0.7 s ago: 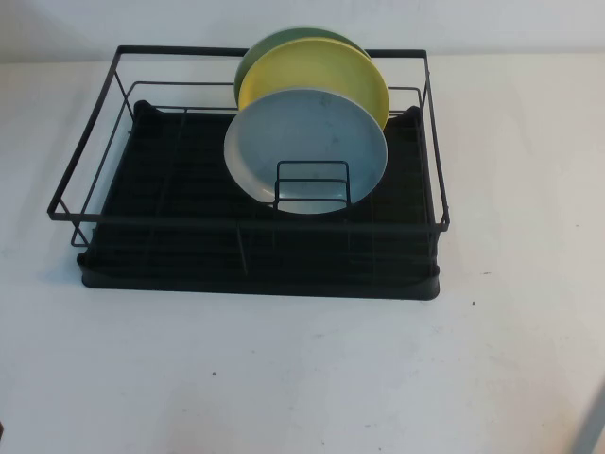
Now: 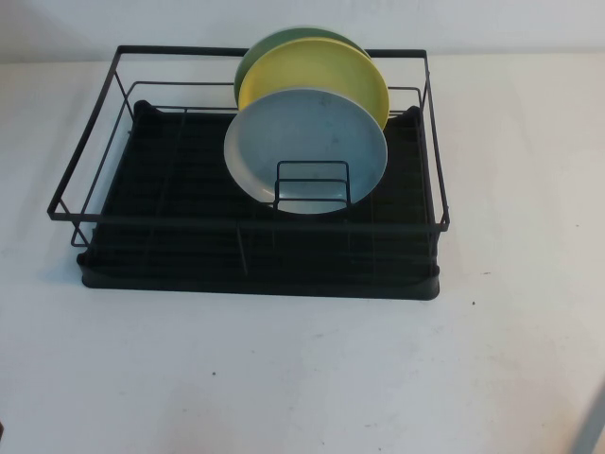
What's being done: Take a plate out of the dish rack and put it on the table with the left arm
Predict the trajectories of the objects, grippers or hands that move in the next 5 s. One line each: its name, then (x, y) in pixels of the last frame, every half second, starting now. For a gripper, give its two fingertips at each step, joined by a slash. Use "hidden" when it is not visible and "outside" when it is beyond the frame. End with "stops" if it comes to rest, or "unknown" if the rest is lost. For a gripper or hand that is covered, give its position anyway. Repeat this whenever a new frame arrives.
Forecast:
light blue plate: (305, 150) (305, 150) (305, 150) (305, 150) (305, 150) (305, 150) (310, 150) (303, 71) (300, 157) (300, 366) (285, 419)
robot's left gripper: outside outside outside (61, 149)/(61, 149) (222, 48)/(222, 48) (277, 62)/(291, 100) (292, 91)/(298, 117) (283, 50)/(285, 56) outside (211, 315)/(214, 316) (200, 383)/(204, 383)

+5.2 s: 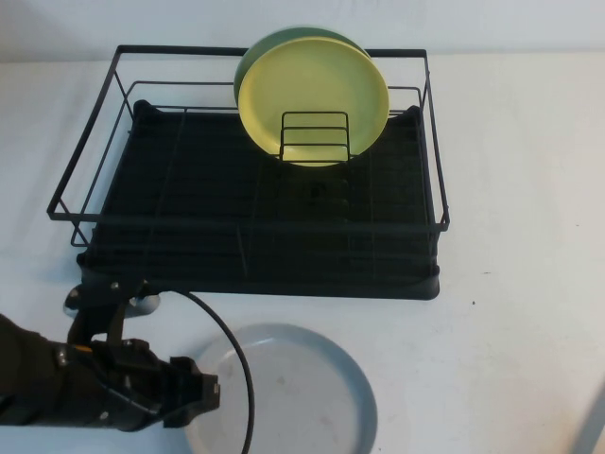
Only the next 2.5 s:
robot's left gripper: (192, 397)/(214, 396) (168, 317)/(191, 324) (117, 365)/(118, 365) (59, 360)/(59, 360) (17, 427)/(18, 427) outside

